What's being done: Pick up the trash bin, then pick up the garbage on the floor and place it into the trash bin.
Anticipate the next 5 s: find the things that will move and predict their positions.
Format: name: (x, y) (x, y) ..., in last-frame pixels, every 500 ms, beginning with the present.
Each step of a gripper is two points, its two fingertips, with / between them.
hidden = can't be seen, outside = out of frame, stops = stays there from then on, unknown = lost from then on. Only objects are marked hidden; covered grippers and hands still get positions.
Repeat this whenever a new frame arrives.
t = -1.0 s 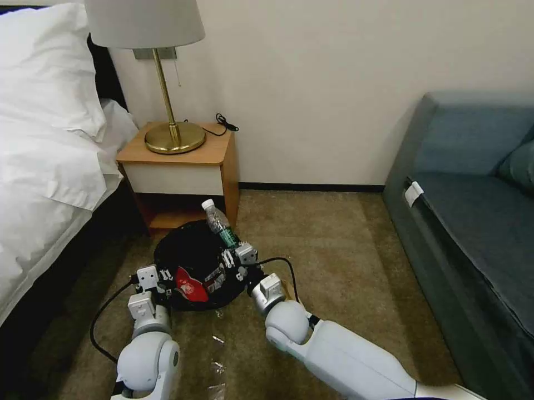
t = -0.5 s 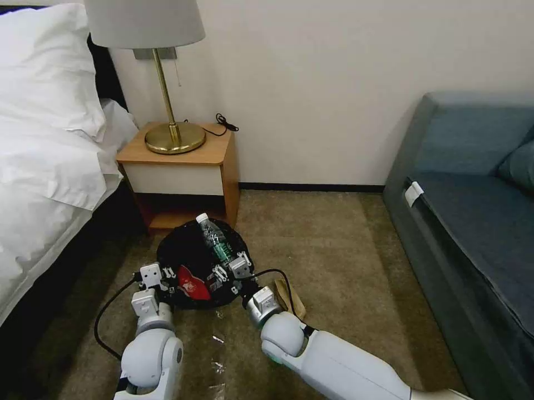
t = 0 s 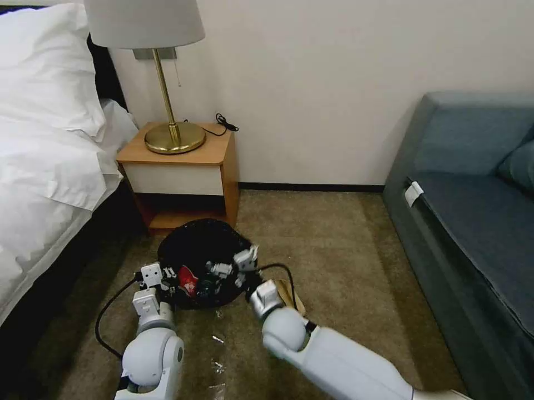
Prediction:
clear plastic bottle with green label: (206, 283) (205, 277) (206, 273) (209, 271) stops
crumpled brown paper bag: (290, 301) (290, 301) (290, 301) (290, 301) (290, 301) (287, 302) (289, 301) (293, 295) (298, 276) (304, 254) (288, 214)
red snack wrapper: (189, 283) (187, 279) (186, 274) (190, 272) stops
robot's left gripper: (162, 261)/(164, 260) (160, 259)/(162, 258) (160, 254)/(162, 254) (164, 251)/(166, 250) stops
robot's right gripper: (243, 236)/(211, 250) (289, 228)/(260, 232) (305, 263)/(278, 269) (299, 294)/(272, 300) (300, 300)/(274, 306) (298, 298)/(278, 302) (293, 294)/(287, 296) (291, 290)/(290, 290) (291, 273)/(290, 273) (301, 261)/(301, 261) (293, 203)/(292, 203)

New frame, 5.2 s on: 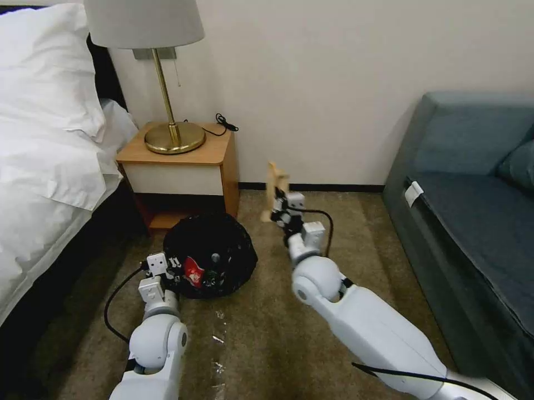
trash bin with black liner: (210, 256) (212, 257) (214, 256) (217, 255) (217, 254) (218, 255) (215, 255) (211, 256) (206, 258) (201, 262) (201, 262)
crumpled brown paper bag: (276, 193) (219, 195) (221, 224) (222, 253) (225, 265) (226, 266) (225, 264) (224, 262) (222, 260) stops
robot's left gripper: (169, 252)/(171, 251) (171, 251)/(172, 250) (174, 251)/(176, 250) (176, 251)/(178, 251) (175, 250)/(176, 250) (175, 248)/(177, 248) (175, 249)/(176, 249) (173, 255)/(174, 254) (167, 254)/(174, 249) (143, 248)/(174, 237) (142, 227)/(179, 232)
robot's right gripper: (270, 185)/(269, 185) (218, 193)/(218, 193) (213, 224)/(213, 224) (221, 230)/(208, 234) (243, 210)/(212, 217) (329, 201)/(295, 197) (366, 220)/(332, 212) (378, 227)/(343, 219) (378, 231)/(343, 223) (383, 232)/(347, 224) (393, 228)/(356, 222)

